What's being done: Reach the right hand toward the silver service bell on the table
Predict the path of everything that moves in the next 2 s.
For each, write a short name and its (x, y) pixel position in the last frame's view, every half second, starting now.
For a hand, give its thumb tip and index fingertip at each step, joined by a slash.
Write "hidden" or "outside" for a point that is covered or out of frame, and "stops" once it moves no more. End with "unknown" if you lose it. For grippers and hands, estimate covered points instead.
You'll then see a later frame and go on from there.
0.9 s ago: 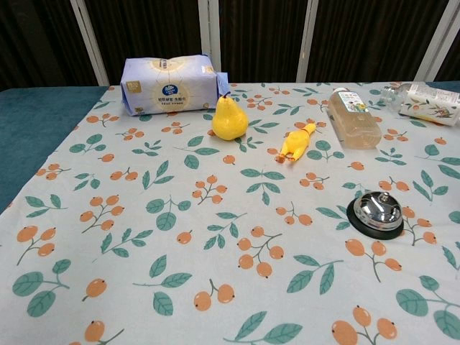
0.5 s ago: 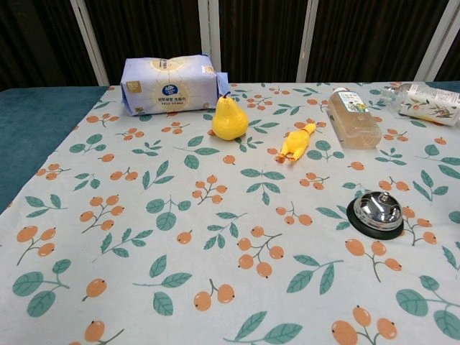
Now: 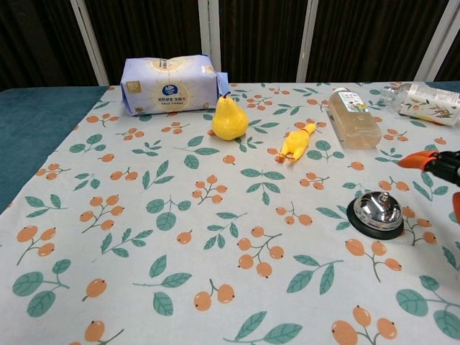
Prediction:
robot hand with orange fingertips: (456, 195)/(399, 163) (429, 211)/(375, 181) (430, 224)/(377, 189) (426, 222)/(374, 191) outside

